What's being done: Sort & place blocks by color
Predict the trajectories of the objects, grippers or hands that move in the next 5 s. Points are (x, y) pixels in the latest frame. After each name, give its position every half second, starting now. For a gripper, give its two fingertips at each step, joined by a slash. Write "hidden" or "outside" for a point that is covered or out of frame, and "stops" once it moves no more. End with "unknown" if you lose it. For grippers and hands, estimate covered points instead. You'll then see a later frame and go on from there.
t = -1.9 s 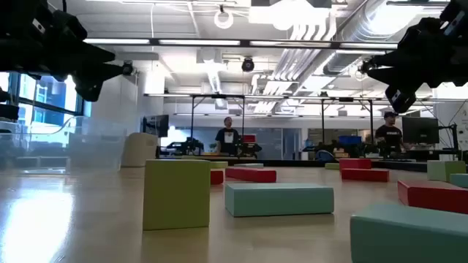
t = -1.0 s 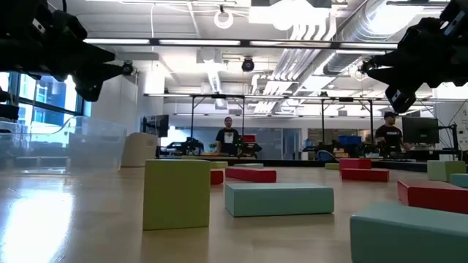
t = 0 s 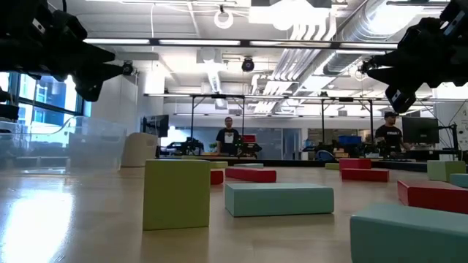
robot's left gripper: (123, 70)/(115, 59) (123, 70)/(115, 59) (123, 70)/(115, 59) (123, 70)/(115, 59) (123, 70)/(115, 59) (123, 70)/(115, 60) (123, 70)/(115, 60) (123, 70)/(115, 59) (126, 56)/(119, 41) (126, 42)/(118, 27) (126, 43)/(119, 27)
robot's right gripper: (373, 65)/(367, 75) (373, 66)/(367, 75) (373, 65)/(367, 75) (373, 65)/(367, 75) (371, 42)/(365, 54) (356, 12)/(353, 32) (354, 48)/(367, 60) (358, 102)/(378, 107) (350, 133)/(369, 135) (349, 157)/(368, 157) (353, 174)/(371, 172)

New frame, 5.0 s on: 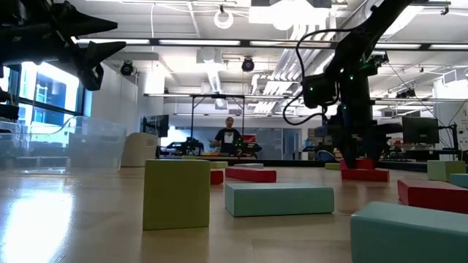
red block: (357, 166) (355, 165) (322, 139) (283, 95) (259, 47) (244, 9) (233, 2) hidden (225, 0) stops
robot's left gripper: (126, 43)/(119, 27) (128, 47)/(122, 31) (126, 33)/(119, 16) outside outside outside outside outside outside outside outside
robot's right gripper: (353, 174)/(371, 172) (354, 174)/(363, 174) (318, 147)/(327, 151) (269, 91)/(275, 99) (248, 49)/(250, 60) outside/(240, 5) outside outside outside/(215, 5) stops

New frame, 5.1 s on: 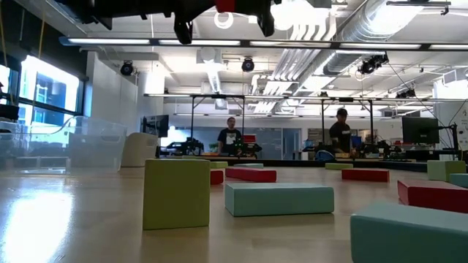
red block: (224, 0) (209, 10) (171, 40) (121, 80) (87, 105) (79, 123) (74, 133) (79, 161) stops
robot's left gripper: outside outside (172, 47)/(170, 39) (119, 93)/(118, 87) (94, 108)/(94, 104) (86, 126)/(87, 124) (81, 134)/(83, 131) (75, 134)/(80, 129) (73, 133)/(80, 127) (75, 122)/(84, 112) (88, 102)/(97, 87)
robot's right gripper: outside/(216, 7) outside/(219, 16) outside/(221, 13) (217, 3)/(226, 25) (238, 50)/(248, 64) (275, 92)/(287, 98) (304, 106)/(314, 110) (320, 112)/(329, 114) (329, 136)/(339, 137) (333, 154)/(342, 155) (338, 164)/(348, 165)

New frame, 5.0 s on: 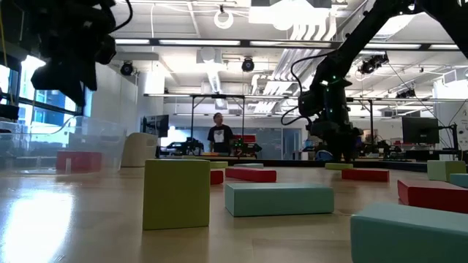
flat green block: (339, 167) (339, 167) (339, 167) (338, 166) (328, 150) (282, 120) (209, 50) (186, 7) (181, 2) stops
robot's left gripper: (85, 104)/(94, 90) (132, 71)/(140, 52) (137, 66)/(145, 46) (141, 65)/(150, 45) (151, 58)/(156, 39) (151, 53)/(152, 34) (155, 47)/(156, 27) (165, 30)/outside (173, 10)/outside (192, 19)/outside (195, 18)/outside
robot's right gripper: (338, 164)/(347, 164) (338, 166)/(347, 165) (343, 173)/(351, 172) (347, 172)/(350, 172) (332, 152)/(336, 154) (281, 119)/(286, 125) (205, 45)/(208, 58) outside/(182, 10) outside/(180, 6) outside/(180, 8) outside/(180, 10)

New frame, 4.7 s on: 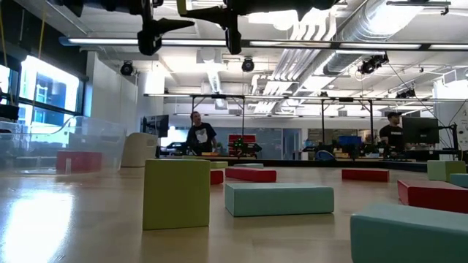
flat green block: (181, 2) (182, 5) (182, 7) (180, 23) (176, 58) (152, 86) (134, 104) (132, 114) (132, 125) (132, 131) hidden
robot's left gripper: (195, 22)/outside (196, 8)/outside (196, 5)/outside (192, 27)/(193, 16) (185, 57)/(187, 50) (152, 93)/(157, 90) (135, 102)/(141, 100) (135, 115)/(141, 113) (132, 127)/(140, 126) (131, 131)/(139, 130) (130, 132)/(142, 129)
robot's right gripper: outside/(180, 7) outside/(180, 10) outside/(181, 14) (181, 3)/(187, 31) (196, 39)/(203, 61) (207, 56)/(214, 75) (214, 69)/(221, 86) stops

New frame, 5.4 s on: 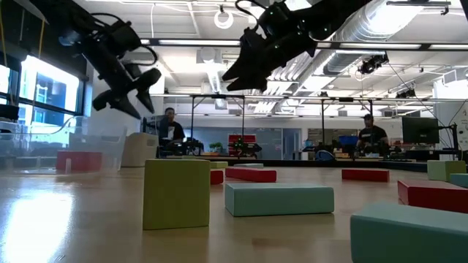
robot's left gripper: (142, 116)/(154, 111) (155, 92)/(165, 82) (162, 88)/(171, 77) (163, 88)/(172, 77) (162, 89)/(171, 78) (165, 86)/(172, 75) (165, 86)/(172, 75) (163, 88)/(170, 78) (162, 90)/(169, 79) stops
robot's right gripper: (223, 80)/(227, 89) (234, 95)/(233, 100) (237, 124)/(233, 125) (243, 148)/(242, 148) (233, 141)/(248, 153) (195, 108)/(209, 127) (202, 88)/(220, 101) (230, 122)/(250, 129) (231, 149)/(252, 154) (236, 164)/(258, 168) (242, 172)/(257, 174)

